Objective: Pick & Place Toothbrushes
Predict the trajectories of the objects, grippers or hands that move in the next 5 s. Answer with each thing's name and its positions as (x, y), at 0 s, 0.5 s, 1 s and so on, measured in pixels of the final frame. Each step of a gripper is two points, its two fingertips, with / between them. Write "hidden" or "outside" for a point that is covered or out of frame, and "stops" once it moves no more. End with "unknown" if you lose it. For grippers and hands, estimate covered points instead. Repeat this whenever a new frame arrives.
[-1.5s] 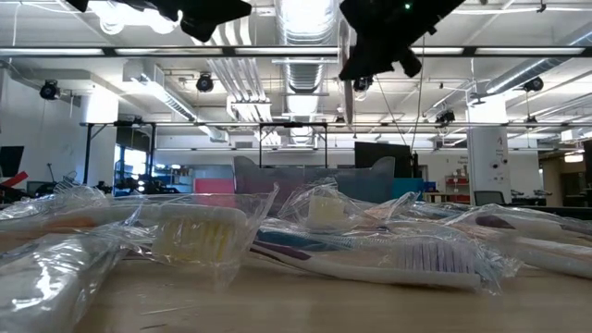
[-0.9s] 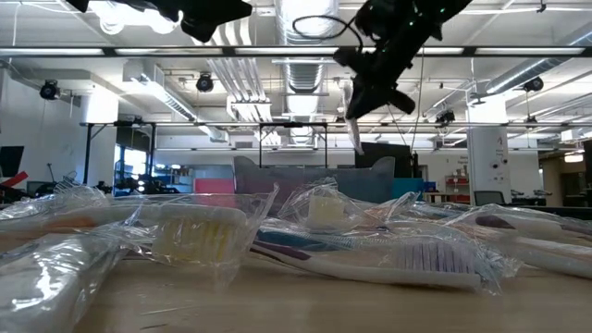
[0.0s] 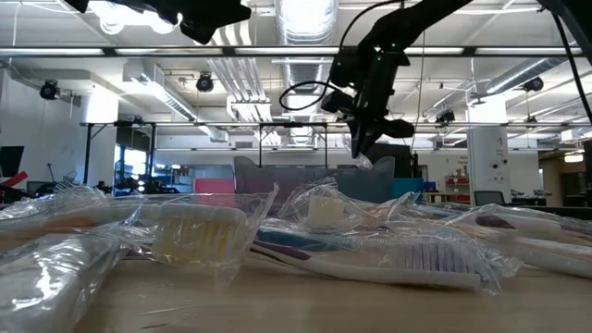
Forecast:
wrapped white toothbrush: (358, 152) (358, 159) (359, 167) (359, 171) hidden hidden hidden hidden hidden hidden hidden
robot's right gripper: (354, 157)/(355, 157) (355, 164)/(356, 164) (360, 176)/(361, 177) (362, 189)/(363, 190) (360, 191)/(362, 192) (356, 189)/(364, 192) (354, 187)/(366, 191) (348, 149)/(355, 153) (340, 90)/(342, 92) (332, 35)/(332, 36) (346, 34)/(346, 35)

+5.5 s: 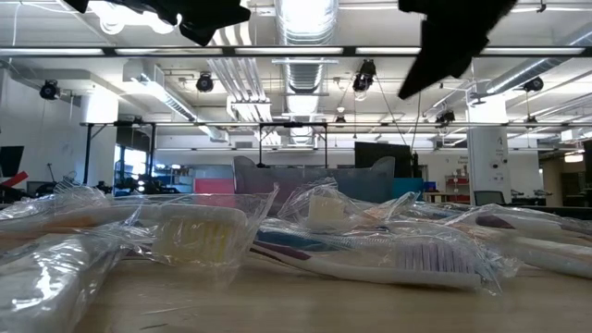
robot's right gripper: (401, 98)/(401, 98) (426, 77)/(426, 77) (437, 86)/(437, 86) (572, 108)/(571, 108) outside outside outside outside outside outside outside

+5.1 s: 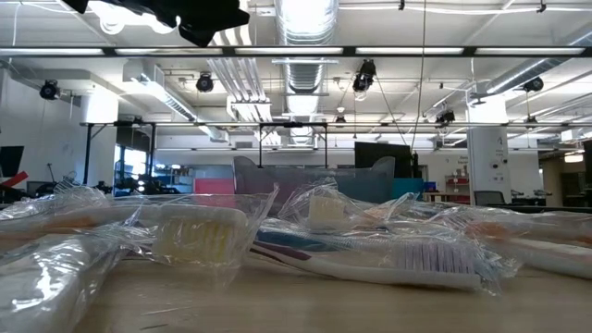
wrapped blue toothbrush: hidden (553, 22) (429, 24) (391, 53) (352, 82) (337, 115) (334, 131) (327, 142) (322, 156) (320, 165) (321, 173)
robot's right gripper: outside outside (463, 48)/(462, 50) (403, 57)/(404, 59) (376, 83)/(377, 84) (377, 116)/(378, 117) (380, 126)/(381, 126) (374, 148)/(376, 149) (367, 162)/(368, 162) (362, 163)/(363, 163) (368, 181)/(369, 182)

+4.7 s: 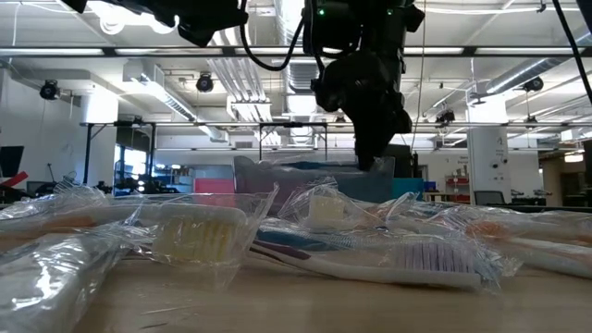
wrapped blue toothbrush: (319, 166) (321, 177) (323, 187) (324, 196) stops
robot's right gripper: (365, 168)/(366, 169) (368, 185)/(369, 185) (365, 184)/(368, 186) (355, 175)/(361, 179) (343, 150)/(346, 153) (344, 100)/(346, 102) (348, 48)/(349, 52) outside/(375, 5) outside outside outside

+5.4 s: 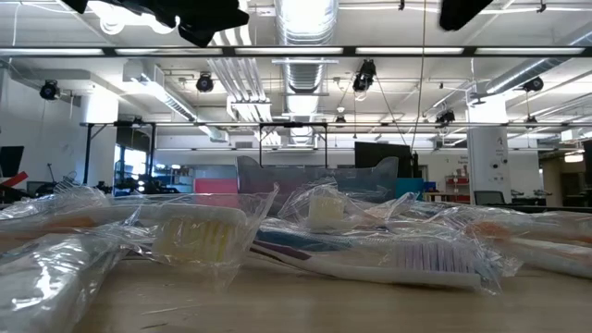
wrapped orange toothbrush with yellow bristles: (357, 211) (357, 211) (357, 211) (357, 211) (361, 213) (360, 213) (359, 214) (360, 196) (345, 124) (323, 49) (331, 27)
robot's left gripper: (247, 20)/(238, 7) (247, 20)/(238, 7) (247, 20)/(238, 7) (247, 20)/(238, 7) (247, 21)/(237, 9) (246, 29)/(236, 18) stops
robot's right gripper: (451, 29)/(447, 29) (400, 60)/(379, 62) (385, 94)/(357, 91) (380, 155)/(356, 146) (391, 209)/(361, 194) (387, 220)/(368, 210) (383, 217)/(381, 216) (389, 211)/(387, 211) (378, 121)/(377, 121) (325, 12)/(325, 11) outside

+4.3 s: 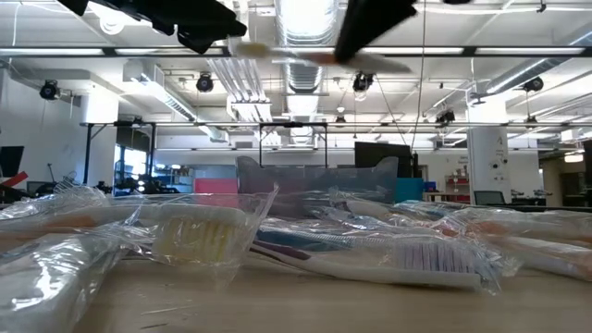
wrapped orange toothbrush with yellow bristles: (319, 57) (328, 36) (336, 15) (345, 11) (353, 45) (349, 91) (354, 127) (359, 159) (367, 175) hidden hidden
robot's right gripper: (340, 59)/(340, 58) outside outside (345, 14)/(346, 14) (349, 45)/(350, 45) (339, 95)/(339, 95) (328, 137)/(329, 137) (358, 159)/(358, 159) (362, 180)/(362, 180) (371, 190)/(372, 190) (369, 189)/(373, 191)

